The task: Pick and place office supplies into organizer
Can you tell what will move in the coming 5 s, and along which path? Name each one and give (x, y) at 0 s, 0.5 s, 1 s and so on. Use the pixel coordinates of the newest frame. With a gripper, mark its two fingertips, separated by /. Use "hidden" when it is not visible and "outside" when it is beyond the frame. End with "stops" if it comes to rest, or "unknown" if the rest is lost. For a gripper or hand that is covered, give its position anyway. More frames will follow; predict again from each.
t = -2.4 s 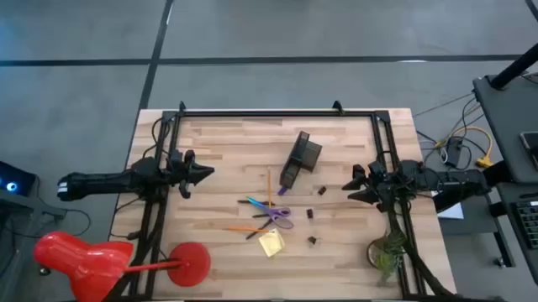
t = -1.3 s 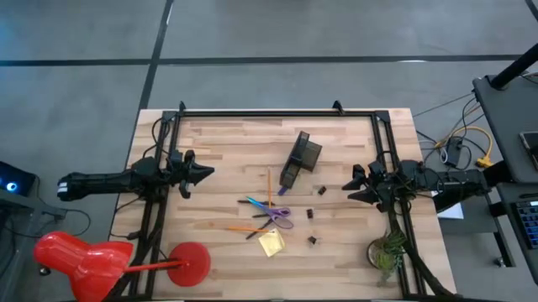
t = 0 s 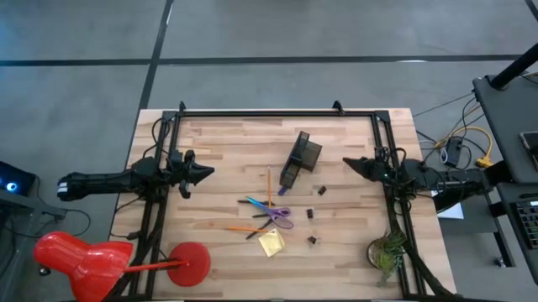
black mesh desk organizer: (300, 159) (300, 159) (300, 159) (298, 159) (292, 158) (289, 157) (291, 155) stops
right gripper: (343, 158)/(343, 159) (336, 162)/(335, 163) (322, 160)/(321, 161) (309, 151)/(309, 154) (298, 148)/(298, 150) (292, 148)/(292, 150) (288, 148)/(290, 150) (285, 148)/(288, 149) (298, 160)/(302, 162) (317, 177)/(322, 178) (317, 184)/(324, 182)

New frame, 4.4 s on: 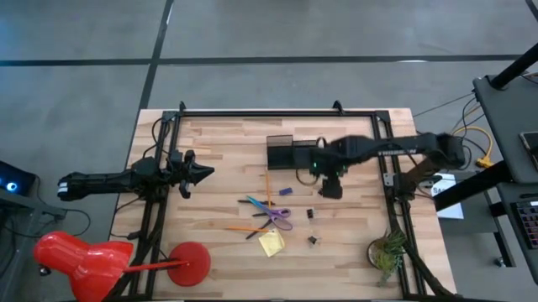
black binder clip: (321, 190) hidden hidden hidden hidden hidden hidden hidden hidden (276, 161) (276, 161)
right gripper: (317, 176)/(322, 178) (317, 182)/(324, 181) (317, 188)/(325, 184) (318, 192)/(325, 187) (309, 183)/(315, 180) (290, 168)/(296, 168) (278, 160)/(285, 163) (283, 168)/(291, 172) (294, 184)/(303, 189) (306, 200)/(315, 206) (311, 204)/(319, 212)

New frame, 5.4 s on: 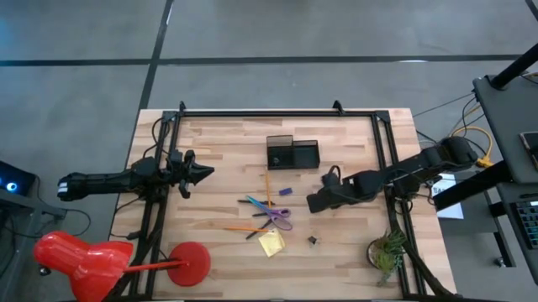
right gripper: (313, 201)/(318, 211) (312, 206)/(317, 214) (310, 209)/(315, 216) (305, 202)/(310, 209) (295, 184)/(300, 190) (284, 166)/(290, 170) (288, 174)/(291, 179) (301, 201)/(299, 205) (314, 228)/(306, 232) (319, 237)/(309, 243) (318, 237)/(309, 243)

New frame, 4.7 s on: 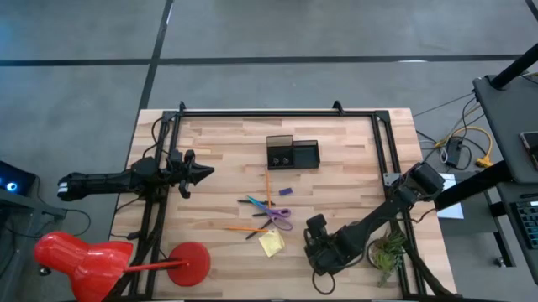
right gripper: (319, 237)/(309, 243) (318, 237)/(308, 243) (316, 238)/(309, 242) (311, 219)/(306, 219) (286, 166)/(289, 172) (279, 158)/(280, 163) (277, 158)/(282, 163) (282, 170)/(290, 172) (284, 186)/(294, 184) (281, 193)/(292, 189) (281, 193)/(291, 190)

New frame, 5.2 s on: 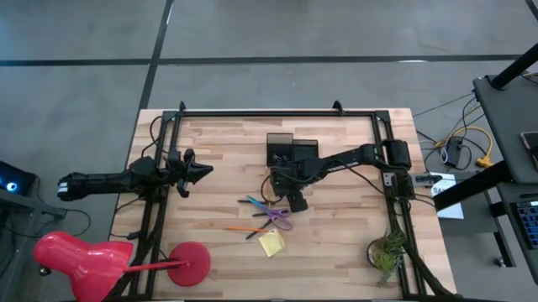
right gripper: (281, 193)/(291, 190) (282, 192)/(291, 190) (280, 176)/(289, 176) (278, 159)/(288, 162) (276, 167)/(286, 170) (274, 175)/(284, 179) (274, 180)/(282, 184) (273, 183)/(281, 188) (272, 184)/(281, 189) (272, 184)/(280, 189) (270, 176)/(279, 181)

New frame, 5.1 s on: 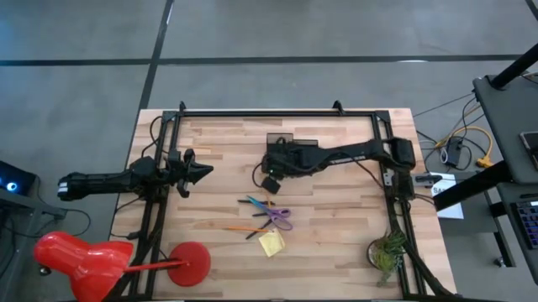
right gripper: (270, 174)/(278, 180) (268, 182)/(277, 187) (266, 191)/(275, 195) (265, 190)/(274, 193) stops

